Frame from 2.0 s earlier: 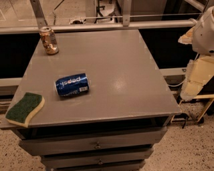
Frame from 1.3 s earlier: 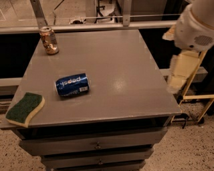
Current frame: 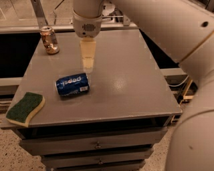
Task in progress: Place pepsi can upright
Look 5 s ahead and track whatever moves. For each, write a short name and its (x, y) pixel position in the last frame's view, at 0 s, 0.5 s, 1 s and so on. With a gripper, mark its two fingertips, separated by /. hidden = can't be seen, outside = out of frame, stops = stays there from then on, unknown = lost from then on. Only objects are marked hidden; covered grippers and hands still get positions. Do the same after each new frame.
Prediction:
robot gripper: (88, 72)/(85, 31) (73, 78)/(73, 35) (66, 84)/(68, 41) (63, 91)/(66, 46) (61, 96)/(65, 51) (60, 101)/(63, 56) (58, 105)/(62, 60) (63, 108)/(64, 63) (68, 110)/(65, 65) (67, 106)/(65, 71) (67, 100)/(66, 79)

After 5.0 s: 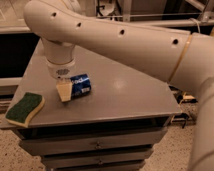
blue pepsi can: (74, 86) (83, 78) (92, 73) (99, 71) (100, 67) (101, 63) (100, 53) (102, 52) (105, 54) (108, 60) (111, 65)
robot gripper: (67, 100)/(66, 79) (75, 92)/(74, 72) (83, 84)/(81, 65) (88, 79)/(86, 61) (90, 75)/(87, 56) (91, 70)/(88, 51) (90, 59)/(89, 40) (95, 54)/(96, 36) (98, 54)/(100, 38) (101, 58)/(104, 44) (104, 62)/(108, 50)

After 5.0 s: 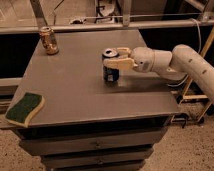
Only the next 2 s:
blue pepsi can: (111, 65) (115, 67) (120, 69) (118, 70) (119, 70)
robot gripper: (104, 62)/(108, 50) (108, 66)/(112, 51) (115, 72)/(119, 49) (125, 78)/(130, 48) (129, 80)/(136, 47)

